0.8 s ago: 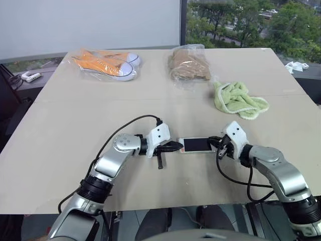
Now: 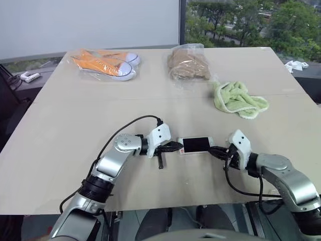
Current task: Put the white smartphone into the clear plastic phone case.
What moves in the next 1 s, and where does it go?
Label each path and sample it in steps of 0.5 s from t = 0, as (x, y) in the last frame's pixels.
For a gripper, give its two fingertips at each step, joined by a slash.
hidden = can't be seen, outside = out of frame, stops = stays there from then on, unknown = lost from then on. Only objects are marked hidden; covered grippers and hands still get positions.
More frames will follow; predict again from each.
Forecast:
left gripper: (184, 146)/(183, 147) (184, 146)/(184, 147) (175, 133)/(178, 145)
right gripper: (208, 150)/(209, 148) (209, 149)/(210, 147) (219, 156)/(229, 140)

